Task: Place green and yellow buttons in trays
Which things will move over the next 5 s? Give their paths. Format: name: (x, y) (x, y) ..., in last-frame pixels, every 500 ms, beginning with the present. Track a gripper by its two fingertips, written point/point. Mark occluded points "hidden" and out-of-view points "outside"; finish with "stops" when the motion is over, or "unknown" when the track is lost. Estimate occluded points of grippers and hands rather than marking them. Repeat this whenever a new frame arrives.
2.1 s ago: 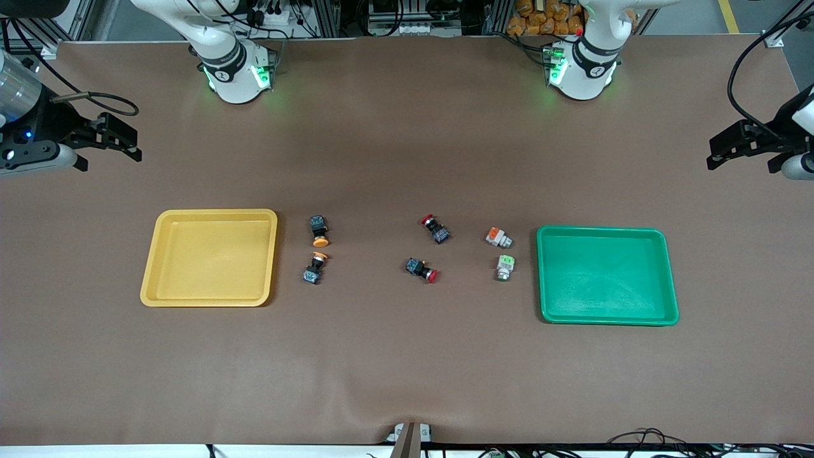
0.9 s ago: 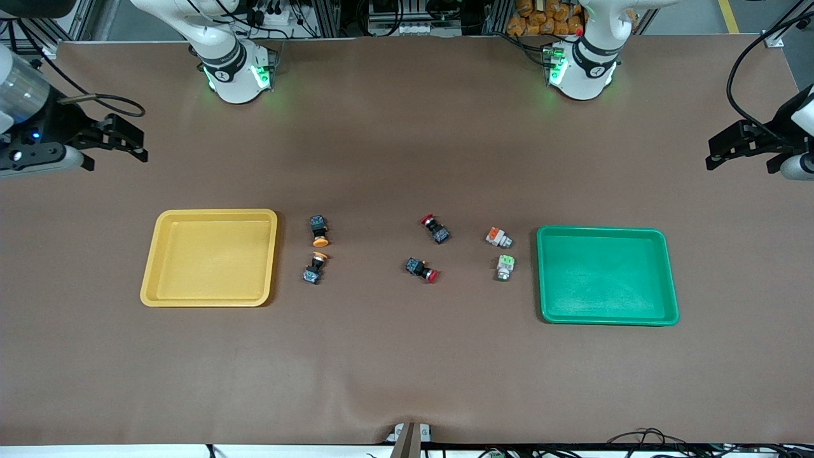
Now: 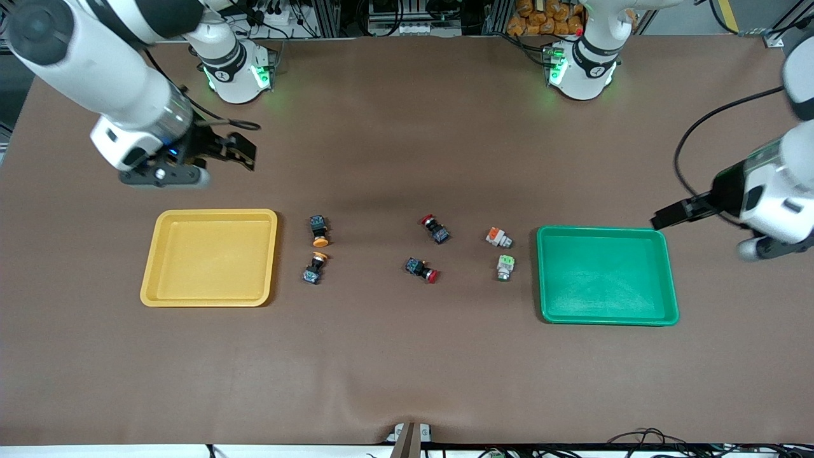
white and green button: (505, 267) (505, 267) (505, 267) (505, 267) (505, 267) hidden hidden hidden hidden hidden (621, 275)
robot's left gripper: (656, 226)/(698, 213) (585, 249)/(625, 236) (529, 261)/(566, 245) (510, 261)/(542, 242) (497, 268)/(531, 260) (490, 264)/(523, 260) (498, 265)/(512, 263) (507, 279)/(522, 276) (573, 288)/(586, 279) (635, 286)/(646, 275) (620, 278)/(636, 262)
robot's right gripper: (208, 168)/(252, 167) (258, 215)/(297, 214) (285, 233)/(322, 230) (300, 231)/(334, 227) (306, 233)/(339, 227) (303, 239)/(335, 233) (305, 240)/(337, 233) (319, 240)/(330, 237) (315, 241)/(326, 239) (278, 243)/(291, 240) (202, 262)/(214, 257)

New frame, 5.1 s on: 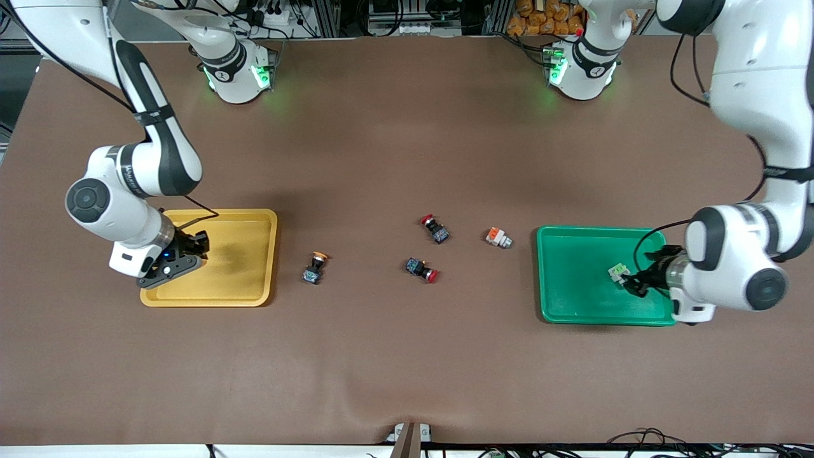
robot's left gripper: (626, 277)/(646, 257) (631, 278)/(659, 252) (616, 284)/(645, 259) (582, 268)/(612, 245) (533, 240)/(565, 220) (500, 243)/(528, 222) (492, 255)/(515, 231) (484, 248)/(506, 225) (490, 244)/(500, 233) (507, 266)/(516, 255) (567, 296)/(576, 282)
robot's right gripper: (192, 262)/(205, 257) (195, 263)/(206, 257) (199, 269)/(210, 263) (199, 270)/(210, 264) (188, 276)/(217, 258) (183, 266)/(212, 247) (203, 260)/(237, 245) (266, 251)/(300, 244) (288, 255)/(321, 254) (304, 259)/(336, 260) (303, 266)/(334, 267)

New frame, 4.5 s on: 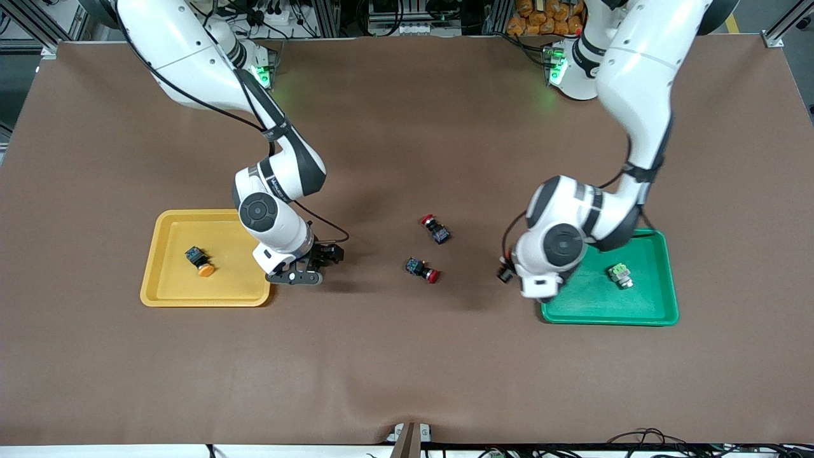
black button with yellow-orange cap: hidden hidden (314, 267) (314, 267) (314, 266) (290, 268) (249, 271) hidden hidden hidden (244, 263)
robot's left gripper: (507, 266)/(516, 255) (567, 296)/(576, 282) (595, 297)/(606, 287) (599, 291)/(613, 284) (585, 285)/(602, 276) (602, 286)/(636, 268) (670, 225)/(713, 209) (704, 168)/(754, 156) (704, 132)/(762, 138) (704, 132)/(762, 140) (695, 149)/(750, 155)
robot's right gripper: (304, 259)/(336, 260) (303, 266)/(334, 267) (310, 269)/(329, 270) (312, 270)/(325, 271) (310, 263)/(324, 264) (299, 264)/(313, 264) (236, 268)/(250, 265) (234, 266)/(247, 262) (240, 267)/(252, 262) (231, 269)/(258, 259) (220, 267)/(250, 254)

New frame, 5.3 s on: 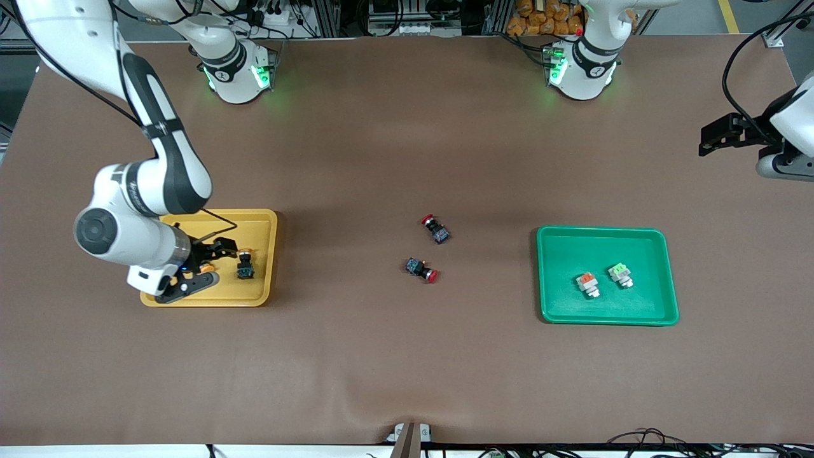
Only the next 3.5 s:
robot's right gripper: (201, 268)/(234, 254) (182, 262)/(217, 248) (118, 245)/(159, 228) (96, 216)/(144, 199) (97, 194)/(145, 177) (99, 180)/(147, 164) (108, 173)/(156, 162) (106, 172)/(154, 160)

